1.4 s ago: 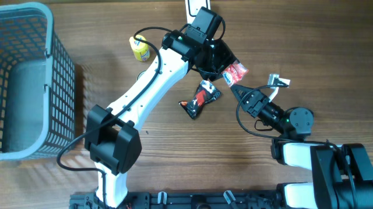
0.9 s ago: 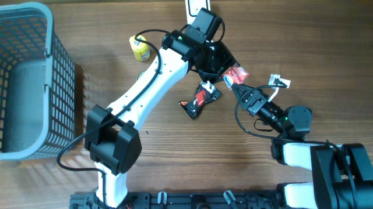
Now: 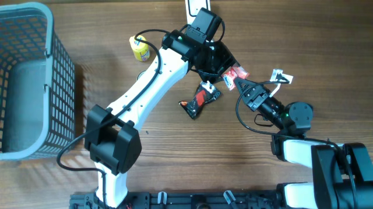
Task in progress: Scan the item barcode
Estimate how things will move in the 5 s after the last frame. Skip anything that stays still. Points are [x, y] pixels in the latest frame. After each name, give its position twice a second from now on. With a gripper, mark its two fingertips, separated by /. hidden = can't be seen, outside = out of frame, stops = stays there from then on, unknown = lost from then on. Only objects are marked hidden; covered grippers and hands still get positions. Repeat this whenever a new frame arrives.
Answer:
red and white tissue pack: [235, 76] [246, 77] [257, 78] hidden hidden hidden hidden hidden hidden [371, 114] [371, 114]
robot's left gripper: [227, 76]/[239, 66] [221, 81]/[243, 60] [195, 58]/[222, 47] [167, 33]/[200, 23] [157, 30]/[192, 22] [150, 27]/[186, 20] [142, 32]/[178, 26] [142, 30]/[179, 23] [92, 23]/[134, 8] [96, 38]/[131, 25] [110, 56]/[142, 47]
robot's right gripper: [236, 80]/[238, 79] [237, 79]/[237, 79] [252, 81]/[252, 81] [298, 67]/[299, 69] [361, 72]/[363, 78] outside outside outside [329, 41]/[351, 60] [270, 63]/[292, 78] [248, 74]/[264, 91]

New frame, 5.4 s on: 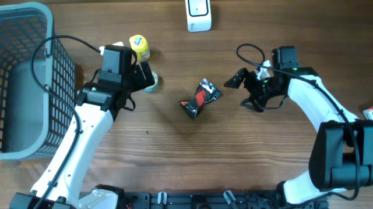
robot's left gripper: [119, 79]/[147, 70] [106, 68]/[136, 60] [98, 69]/[128, 58] stops
robot's right gripper: [225, 85]/[241, 103] [204, 96]/[219, 116] [206, 98]/[220, 120] [197, 92]/[213, 113] [197, 93]/[213, 113] [193, 96]/[207, 113] [196, 102]/[200, 107] [192, 101]/[199, 107] [190, 96]/[203, 109] [198, 97]/[209, 108] [203, 98]/[209, 104]

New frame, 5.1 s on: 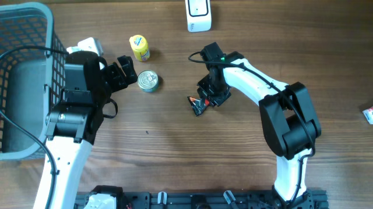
black and red snack packet: [205, 99] [205, 98] [194, 97] [185, 86] [181, 63] [182, 45] [187, 43] [184, 45] [185, 53] [185, 50] [186, 49]
robot's left gripper: [99, 71]/[128, 60] [99, 71]/[128, 60] [99, 71]/[128, 60] [99, 72]/[128, 60] [105, 75]/[133, 63] [108, 76]/[136, 65] [108, 77]/[136, 65] [108, 77]/[136, 65] [109, 79]/[135, 63] [132, 68]/[153, 52] [159, 68]/[171, 46]
robot's right gripper: [203, 98]/[209, 104] [202, 96]/[208, 101] [187, 99]/[193, 105] [183, 87]/[186, 93] [176, 61]/[176, 64] [183, 48]/[181, 48] [184, 45]/[183, 47] [181, 45]/[183, 55] [182, 52]/[184, 62] [181, 48]/[183, 57] [181, 48]/[183, 57]

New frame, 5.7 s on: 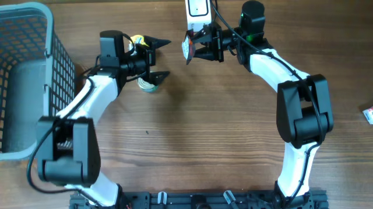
black and red snack packet: [188, 47] [191, 41] [192, 47] [197, 46] [194, 48] [190, 49] [192, 47] [193, 45] stops
robot's left gripper: [170, 71]/[170, 43] [174, 61]/[174, 35] [174, 53]/[177, 37] [162, 44]/[168, 34] [150, 52]/[169, 45] [141, 49]/[163, 44] [139, 48]/[162, 44] [138, 47]/[162, 44] [138, 47]/[162, 44] [138, 47]/[162, 45] [138, 50]/[162, 47]
robot's right gripper: [185, 45]/[187, 54] [188, 40]/[189, 48] [189, 49]/[189, 53] [197, 48]/[196, 50] [190, 53]/[188, 50] [188, 55]/[186, 51] [188, 57]/[186, 49] [188, 55]/[185, 45] [188, 54]/[185, 44] [189, 53]/[187, 46] [191, 55]/[189, 45]

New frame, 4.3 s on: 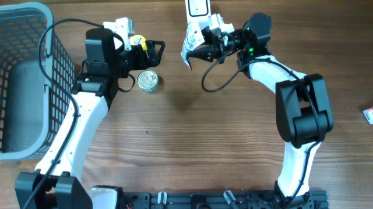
black and red snack packet: [193, 45] [195, 45] [196, 44] [196, 37] [196, 34] [196, 19] [197, 24] [198, 29] [199, 35] [205, 42] [207, 43]
robot's left gripper: [138, 47]/[162, 45] [138, 49]/[162, 46] [136, 50]/[160, 47] [135, 51]/[160, 48] [135, 52]/[160, 49] [135, 53]/[160, 50] [133, 53]/[159, 50] [133, 55]/[159, 52] stops
robot's right gripper: [188, 54]/[186, 45] [191, 55]/[188, 46] [191, 55]/[189, 44] [190, 46]/[188, 34] [190, 43]/[188, 31] [190, 29]/[187, 16] [189, 26]/[187, 16] [190, 30]/[191, 27] [199, 39]/[205, 37] [201, 47]/[208, 44] [203, 37]/[212, 35]

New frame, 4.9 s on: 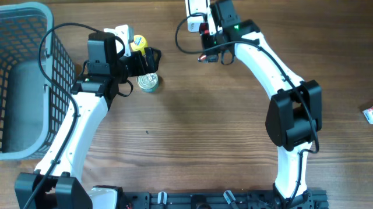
black and red snack packet: [207, 43] [209, 42] [210, 31] [206, 18] [203, 11] [200, 13] [198, 13] [195, 9] [193, 11] [192, 16] [196, 13]
robot's right gripper: [205, 44]/[213, 42] [208, 44]/[217, 44] [206, 24]/[215, 24] outside [201, 15]/[209, 15] [197, 9]/[205, 9] [195, 15]/[203, 16] [192, 7]/[200, 9] [193, 16]/[199, 19] [188, 12]/[193, 17] [195, 10]/[198, 17]

